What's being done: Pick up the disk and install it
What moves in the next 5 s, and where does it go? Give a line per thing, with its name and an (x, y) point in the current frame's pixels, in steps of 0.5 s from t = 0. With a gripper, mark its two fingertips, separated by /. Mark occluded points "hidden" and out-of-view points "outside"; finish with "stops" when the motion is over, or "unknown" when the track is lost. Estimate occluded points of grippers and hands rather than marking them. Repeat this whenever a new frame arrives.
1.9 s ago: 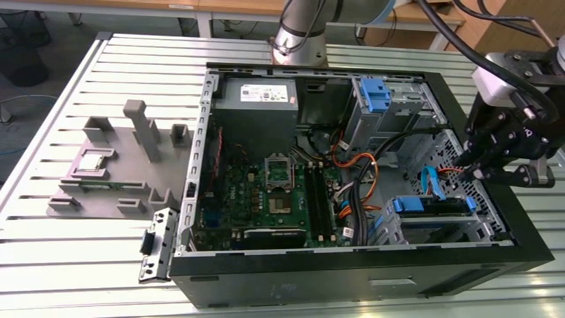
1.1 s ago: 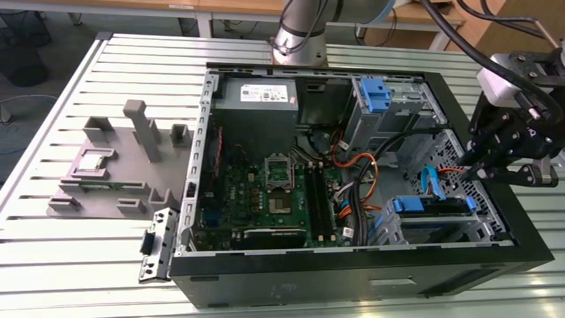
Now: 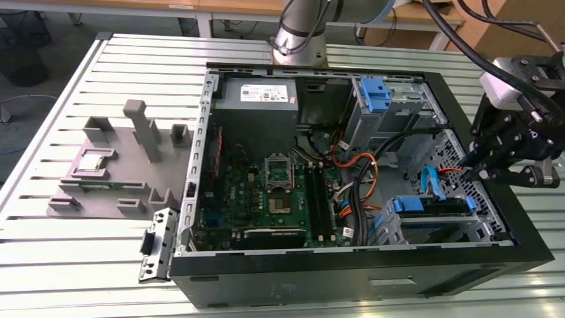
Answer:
black power connector with orange wires: (463, 170) (461, 172) (459, 173) (457, 174) (456, 175) stops
gripper: (465, 165)/(470, 177) (464, 166)/(469, 179) (460, 168)/(465, 181) (457, 170)/(462, 183) (457, 170)/(462, 183) (457, 171)/(461, 183) (458, 175)/(460, 179) stops

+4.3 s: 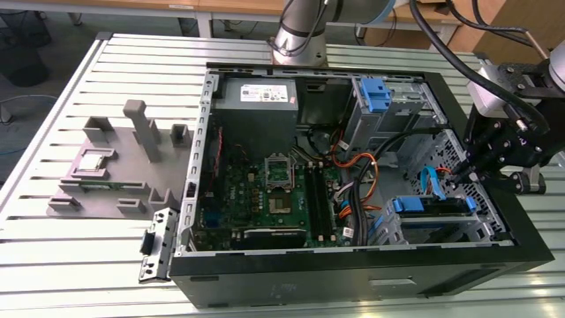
black power connector with orange wires: (453, 177) (454, 178) (454, 178) (455, 179) (456, 180) (454, 183) (453, 185) (452, 188) (451, 191) stops
gripper: (458, 175)/(460, 179) (458, 175)/(460, 179) (460, 176)/(462, 180) (461, 175)/(463, 179) (462, 179)/(464, 183) (459, 182)/(461, 186) (458, 184)/(460, 189) (458, 187)/(460, 191) (458, 189)/(459, 193) stops

